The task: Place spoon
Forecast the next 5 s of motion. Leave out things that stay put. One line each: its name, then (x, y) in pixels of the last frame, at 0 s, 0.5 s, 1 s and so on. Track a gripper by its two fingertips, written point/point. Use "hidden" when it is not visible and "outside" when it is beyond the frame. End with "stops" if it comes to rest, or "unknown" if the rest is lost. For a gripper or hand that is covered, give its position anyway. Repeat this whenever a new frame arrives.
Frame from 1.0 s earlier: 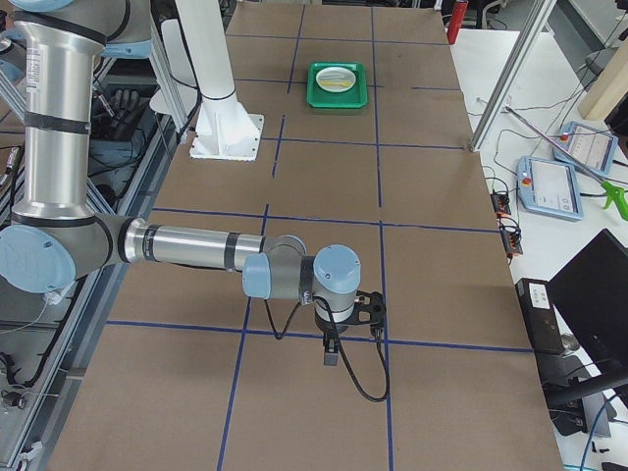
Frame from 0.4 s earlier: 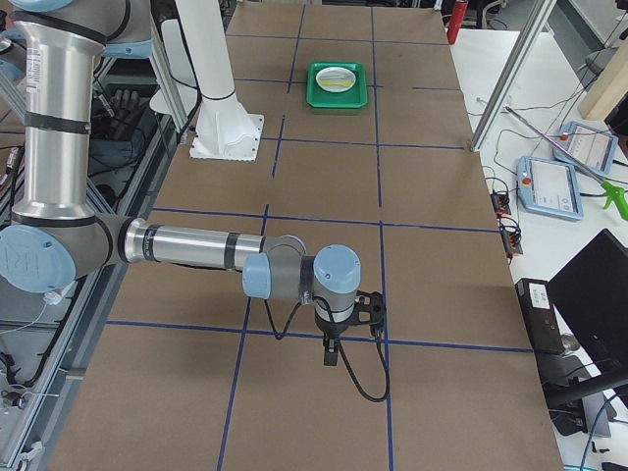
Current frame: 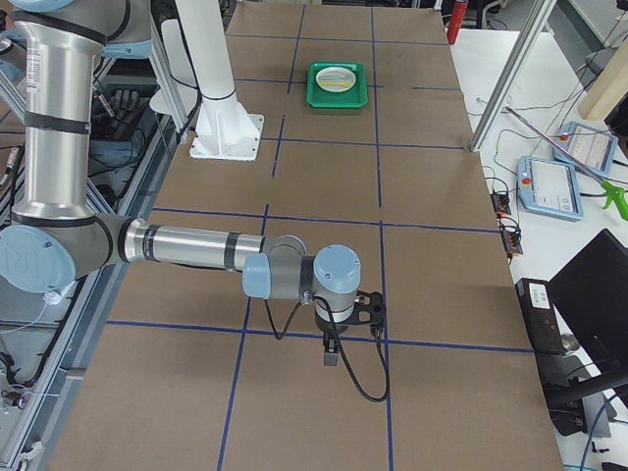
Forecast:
right gripper: outside (355, 22)/(355, 17) (350, 42)/(350, 37) (345, 66)/(345, 59) (340, 81)/(340, 74) (336, 84)/(336, 78) stops

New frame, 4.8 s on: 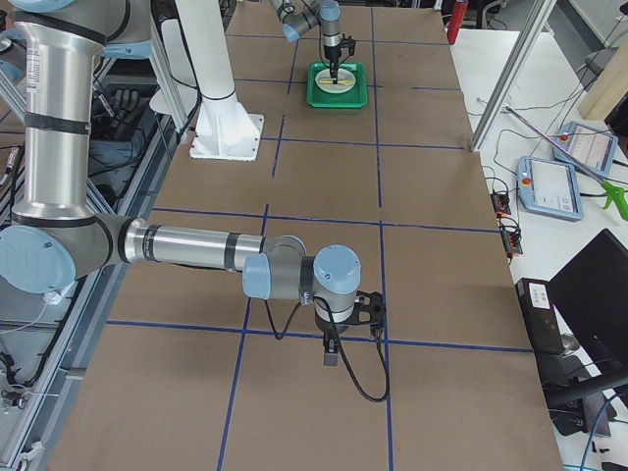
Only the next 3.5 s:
yellow spoon: (336, 79) (336, 86) (336, 94) (336, 100) stops
right gripper: (335, 83)/(335, 79) (335, 90)/(335, 85) (335, 96)/(335, 92) (336, 99)/(336, 94) (343, 87)/(343, 82) (347, 80)/(347, 74) outside outside

